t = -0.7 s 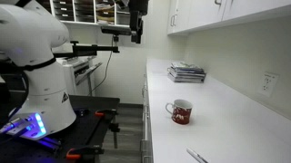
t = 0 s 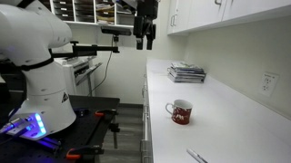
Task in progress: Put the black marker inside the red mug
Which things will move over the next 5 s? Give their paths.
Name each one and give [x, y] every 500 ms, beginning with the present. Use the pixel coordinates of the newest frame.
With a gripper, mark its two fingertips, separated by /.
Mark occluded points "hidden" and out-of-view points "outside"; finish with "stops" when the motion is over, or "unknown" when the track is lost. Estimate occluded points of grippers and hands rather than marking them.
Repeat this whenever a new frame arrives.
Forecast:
marker with grey barrel: [200, 159] [200, 159] [200, 159] [200, 159] [200, 159] [201, 159] [205, 156] [212, 141] [206, 123] [200, 104] [193, 92]
gripper: [141, 50]/[150, 50] [161, 98]/[179, 91] [168, 128]/[188, 121] [176, 142]/[195, 132] outside/[211, 151] outside/[212, 161] outside [222, 145]/[220, 140] [207, 115]/[204, 112] [202, 100]/[199, 98] [200, 86]/[197, 86]

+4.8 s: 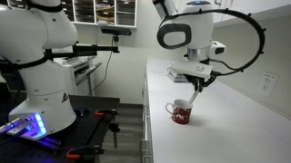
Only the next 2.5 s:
marker with grey barrel: [196, 93] [189, 89] [181, 85] hidden hidden hidden
gripper: [201, 91]/[197, 90] [200, 82]/[196, 82] [189, 83]/[186, 83] [177, 83]/[174, 83] [180, 88]/[177, 87] [187, 92]/[179, 91]

